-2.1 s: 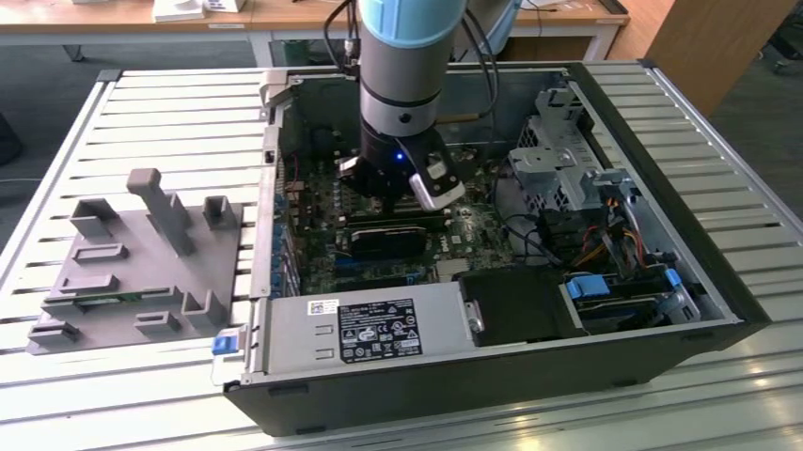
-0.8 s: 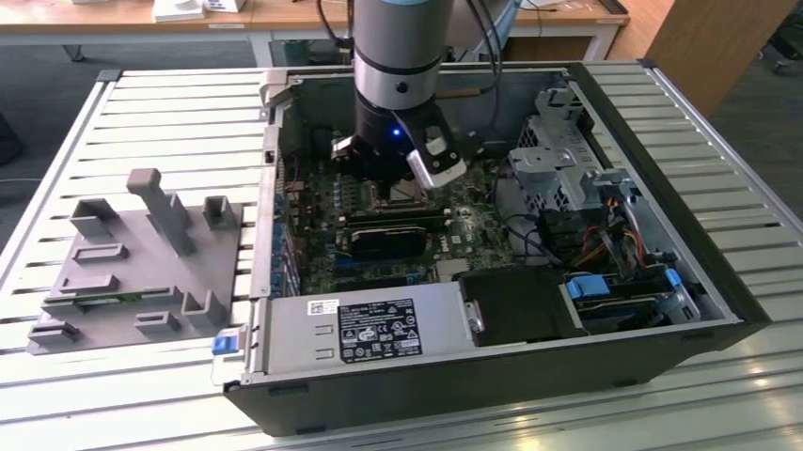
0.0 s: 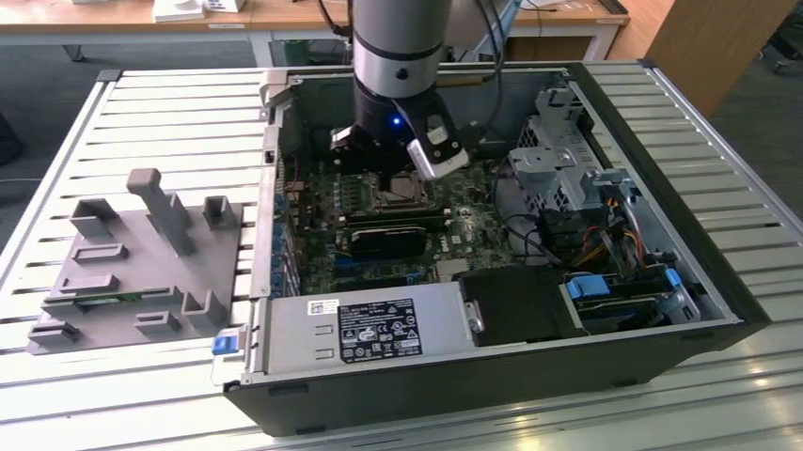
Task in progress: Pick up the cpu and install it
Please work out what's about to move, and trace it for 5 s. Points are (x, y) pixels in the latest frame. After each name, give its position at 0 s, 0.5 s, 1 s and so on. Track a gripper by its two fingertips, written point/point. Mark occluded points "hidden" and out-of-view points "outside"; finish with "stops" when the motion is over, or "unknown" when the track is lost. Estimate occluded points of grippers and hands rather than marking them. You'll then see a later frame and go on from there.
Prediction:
gripper: (386, 198)/(385, 198) (391, 199)/(391, 199) (391, 200)/(391, 200) (391, 202)/(391, 202) (390, 205)/(390, 205) (387, 208)/(386, 208) (386, 209)/(385, 209) (386, 210)/(385, 210) stops

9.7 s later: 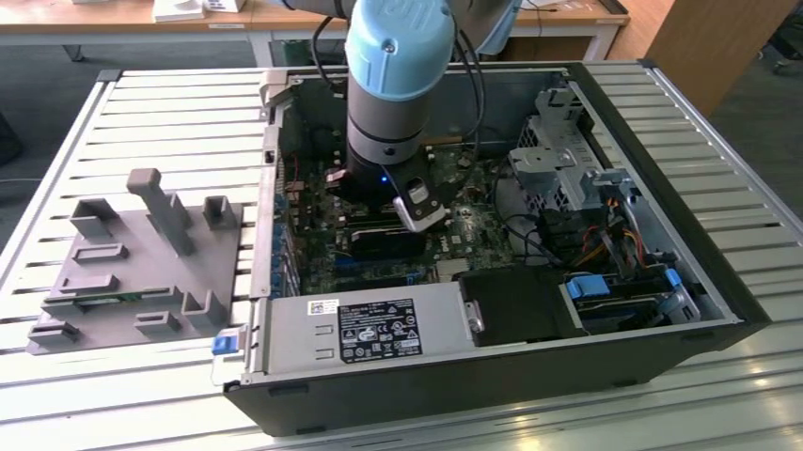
gripper: (374, 220)/(373, 220) (373, 219)/(372, 219) (372, 218)/(372, 218) (371, 217)/(370, 217) (370, 217)/(369, 217) (369, 216)/(368, 216) (369, 214)/(368, 214) (368, 212)/(368, 212) (368, 205)/(368, 205) (368, 195)/(367, 195) (368, 188)/(367, 188)

